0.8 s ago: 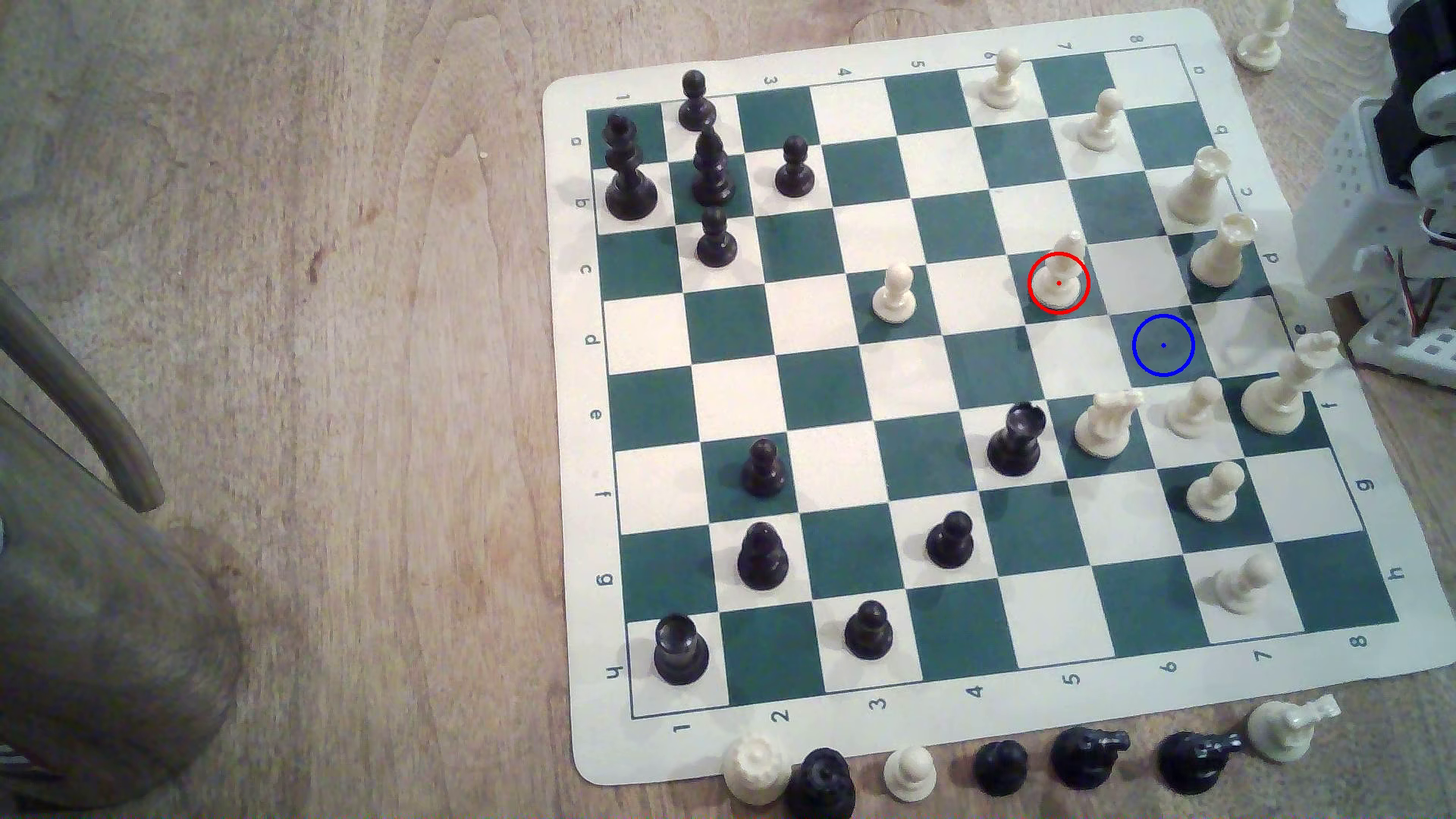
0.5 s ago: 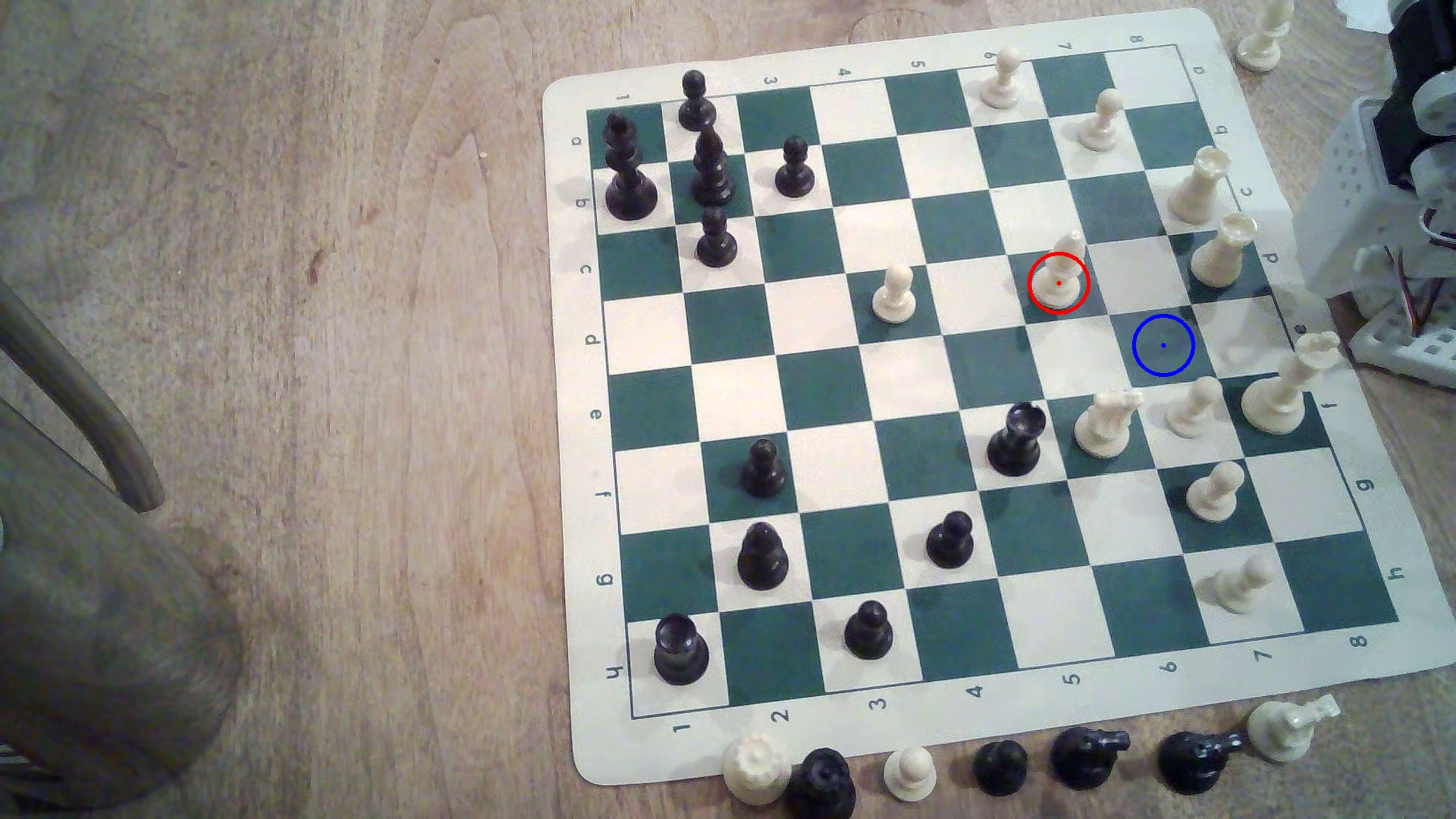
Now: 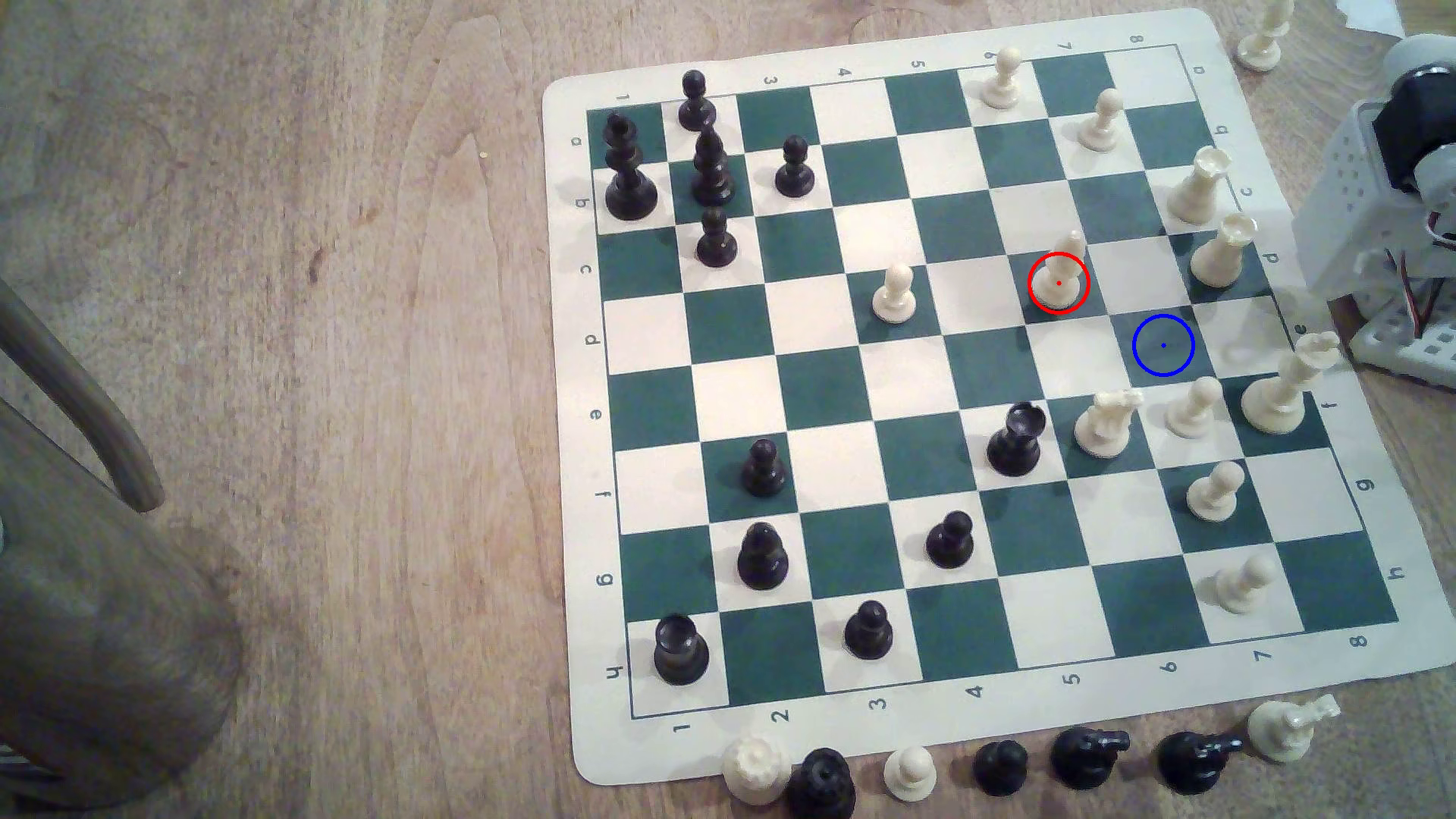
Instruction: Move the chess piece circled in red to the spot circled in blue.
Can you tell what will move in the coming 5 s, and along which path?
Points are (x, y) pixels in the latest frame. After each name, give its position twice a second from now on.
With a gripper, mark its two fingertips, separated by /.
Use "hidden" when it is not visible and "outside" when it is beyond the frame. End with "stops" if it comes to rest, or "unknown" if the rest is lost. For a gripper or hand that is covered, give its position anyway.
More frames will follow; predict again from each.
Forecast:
white chess bishop: (1060, 273) (1060, 273) (1060, 273) (1060, 273) (1060, 273) (1060, 273) (1060, 273) (1060, 273) (1060, 273) (1072, 256) (1125, 225)
gripper: outside outside outside (1143, 24)/(1143, 14) (1141, 125)/(1144, 92) (1088, 218)/(1093, 172) (1064, 251)/(1070, 210) (1061, 273)/(1067, 233) (1057, 288)/(1060, 262) (1049, 287)/(1051, 270) (1122, 228)/(1125, 211)

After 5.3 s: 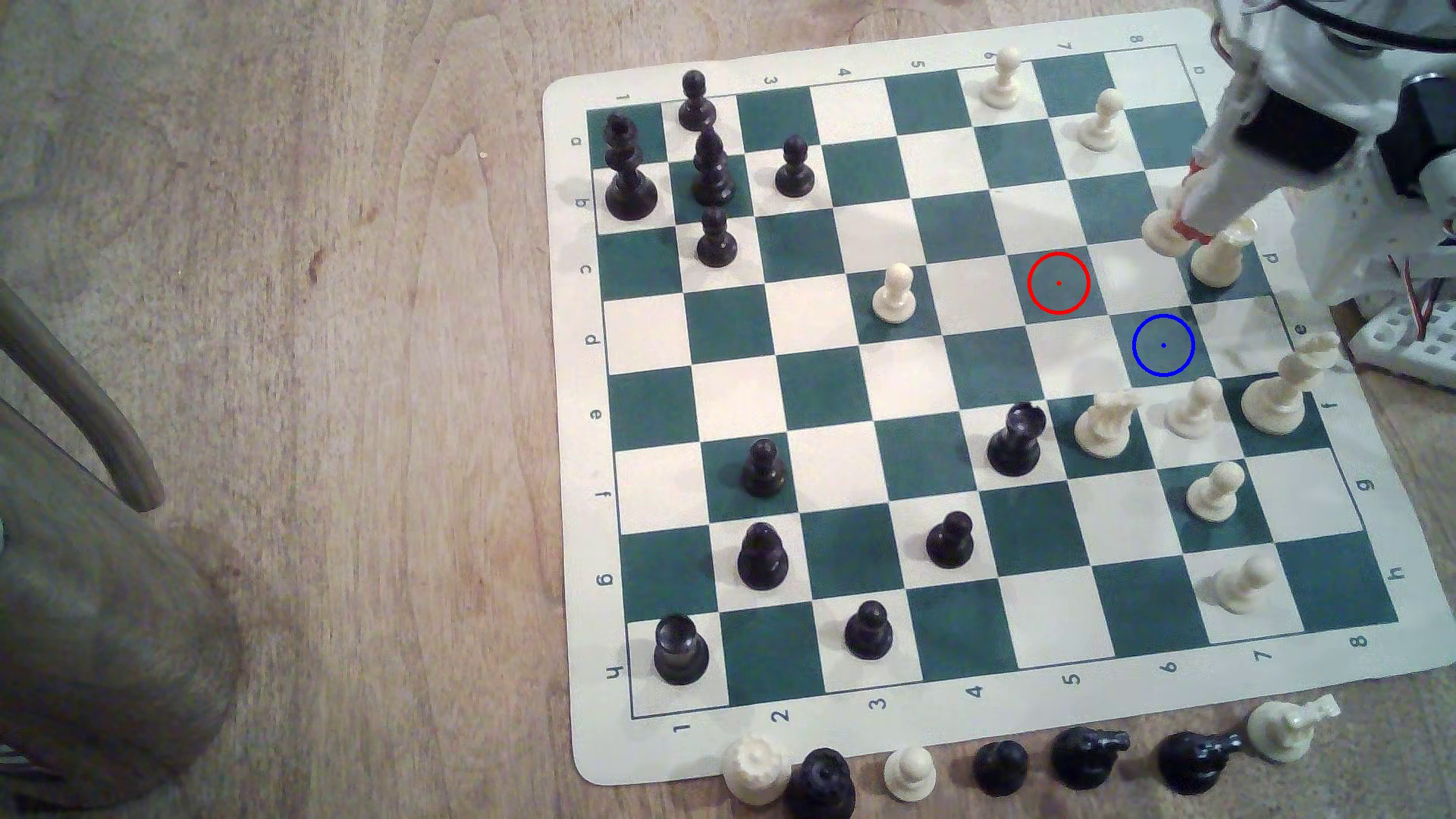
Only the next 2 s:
white chess bishop: (1178, 218) (1176, 271) (1174, 324) stops
gripper: (1182, 230)/(1183, 212) (1180, 321)/(1178, 303) (1183, 358)/(1181, 339) (1169, 347)/(1168, 329) (1161, 340)/(1157, 291)

